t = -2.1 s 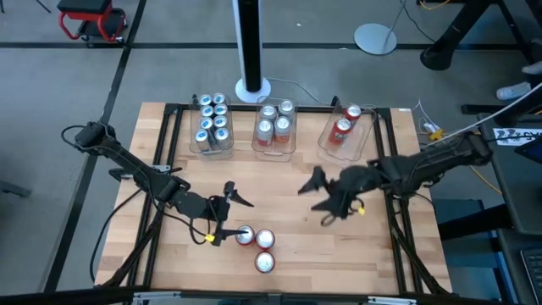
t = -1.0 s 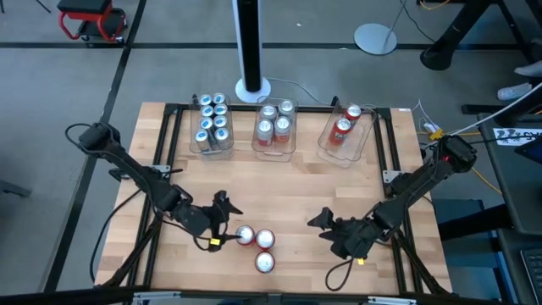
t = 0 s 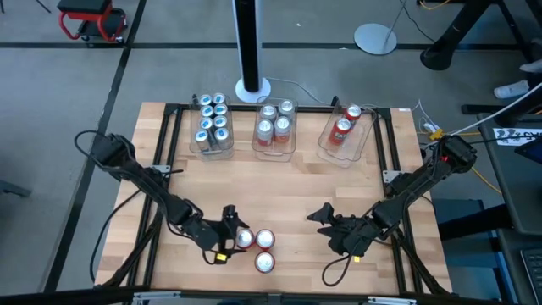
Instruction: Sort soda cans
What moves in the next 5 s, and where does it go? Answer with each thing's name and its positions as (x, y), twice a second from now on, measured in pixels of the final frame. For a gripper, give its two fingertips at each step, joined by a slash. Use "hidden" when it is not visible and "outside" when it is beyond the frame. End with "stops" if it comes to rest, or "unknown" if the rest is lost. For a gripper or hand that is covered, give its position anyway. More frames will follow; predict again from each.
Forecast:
red soda can: (245, 238) (245, 235) (243, 227) (252, 202) (279, 194) (302, 204) (307, 208) (306, 208) (306, 208) hidden hidden
robot's left gripper: (249, 228)/(246, 250) (252, 227)/(250, 245) (246, 220)/(244, 239) (252, 189)/(253, 210) (283, 180)/(283, 199) (307, 196)/(307, 213) (310, 198)/(310, 217) (305, 193)/(305, 214) (268, 194)/(269, 216) (259, 192)/(262, 213) (259, 192)/(262, 213)
robot's right gripper: (317, 231)/(308, 219) (317, 230)/(308, 218) (317, 228)/(308, 216) (316, 227)/(308, 215) (329, 216)/(319, 204) (336, 215)/(330, 200) (334, 216)/(328, 201) (332, 219)/(325, 205) (317, 220)/(302, 204) (313, 218)/(297, 202) (312, 220)/(296, 207)

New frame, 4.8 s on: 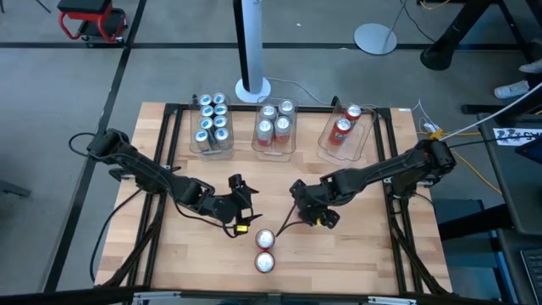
red soda can: hidden hidden (348, 153) (342, 148) (333, 141) stops
robot's left gripper: (259, 192)/(262, 213) (259, 192)/(262, 213) (259, 193)/(262, 214) (259, 193)/(262, 213) (259, 192)/(262, 213) (259, 192)/(262, 213) (259, 192)/(262, 213) (259, 198)/(260, 220) (249, 214)/(249, 235) (252, 219)/(250, 240) (258, 223)/(256, 243)
robot's right gripper: (312, 219)/(296, 204) (313, 218)/(301, 208) (337, 183)/(327, 170) (345, 148)/(339, 132) (334, 149)/(329, 135) (330, 152)/(323, 136) (337, 145)/(330, 128) (323, 176)/(311, 160) (301, 226)/(291, 214) (284, 240)/(275, 227) (274, 248)/(266, 234)

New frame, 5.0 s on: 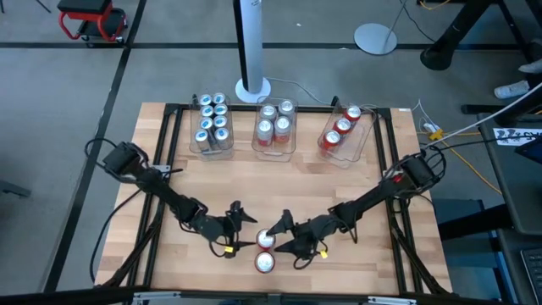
red soda can: (266, 240) (273, 227) (280, 219) (279, 217) (279, 218) hidden (334, 170) hidden hidden hidden hidden
robot's left gripper: (258, 223)/(256, 243) (264, 205)/(266, 224) (264, 204)/(266, 223) (259, 210)/(260, 229) stops
robot's right gripper: (274, 248)/(266, 234) (272, 234)/(265, 221) (282, 225)/(268, 214) (284, 226)/(269, 213) (283, 227)/(270, 216) (292, 217)/(280, 206) (320, 187)/(311, 173) (352, 143)/(349, 126) (354, 128)/(353, 111) (353, 130)/(352, 114) (354, 132)/(355, 116)

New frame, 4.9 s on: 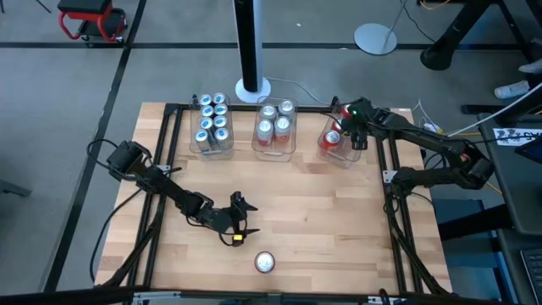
red soda can: (265, 262) (265, 262) (265, 262) (265, 262) (265, 262) (265, 262) (265, 262) (265, 262) (265, 260) (266, 257) (267, 251)
robot's left gripper: (258, 211)/(260, 230) (258, 211)/(260, 230) (258, 211)/(260, 230) (258, 211)/(260, 230) (257, 213)/(258, 232) (255, 227)/(252, 249) (264, 248)/(258, 271) (272, 250)/(268, 274) (272, 250)/(268, 272) (275, 248)/(271, 271) (281, 239)/(278, 262)
robot's right gripper: (353, 131)/(354, 116) (357, 131)/(358, 115) (357, 130)/(358, 113) (361, 126)/(360, 108) (313, 158)/(309, 140) (312, 208)/(305, 195) (311, 236)/(303, 224) (312, 248)/(304, 235) stops

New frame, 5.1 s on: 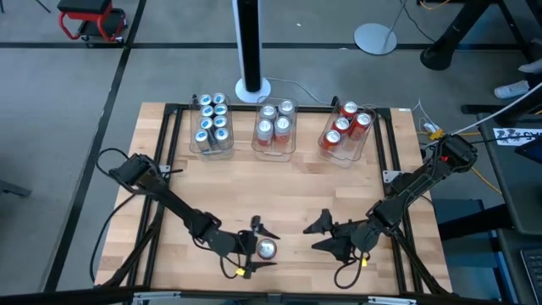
red soda can: (267, 249) (267, 249) (269, 246) (271, 244) (273, 241) (271, 241) (272, 241) hidden hidden (337, 165) hidden
robot's left gripper: (280, 240)/(277, 263) (254, 241)/(250, 265) (253, 243)/(252, 264) (264, 231)/(266, 251) (265, 231)/(267, 252) (266, 229)/(267, 250) (266, 229)/(268, 250) (266, 229)/(268, 250) (263, 231)/(264, 252) stops
robot's right gripper: (312, 247)/(304, 234) (294, 249)/(286, 236) (274, 258)/(260, 245) (277, 259)/(263, 244) (277, 250)/(264, 235) (275, 254)/(262, 239) (278, 258)/(264, 242) (278, 258)/(266, 245) (288, 243)/(275, 230) (331, 181)/(324, 166) (349, 143)/(346, 127)

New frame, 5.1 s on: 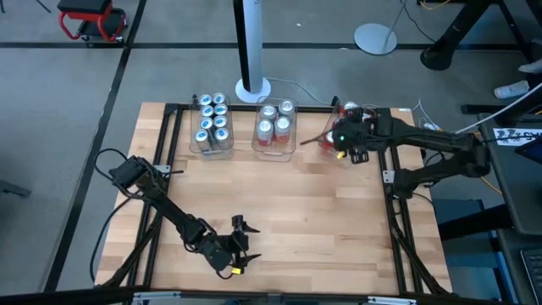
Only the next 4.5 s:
robot's left gripper: (261, 232)/(262, 253) (261, 233)/(261, 254) (261, 233)/(262, 254) (262, 233)/(262, 255) (262, 233)/(262, 255) (262, 233)/(262, 255) (263, 228)/(263, 249) (260, 197)/(260, 203) (241, 177)/(241, 178) (238, 178)/(238, 178)
robot's right gripper: (349, 141)/(347, 125) (345, 145)/(345, 130) (347, 148)/(347, 133) (350, 147)/(349, 130) (355, 148)/(355, 130) (355, 140)/(354, 122) (336, 153)/(330, 134) (327, 175)/(322, 157) (335, 172)/(334, 153) (340, 165)/(340, 164)

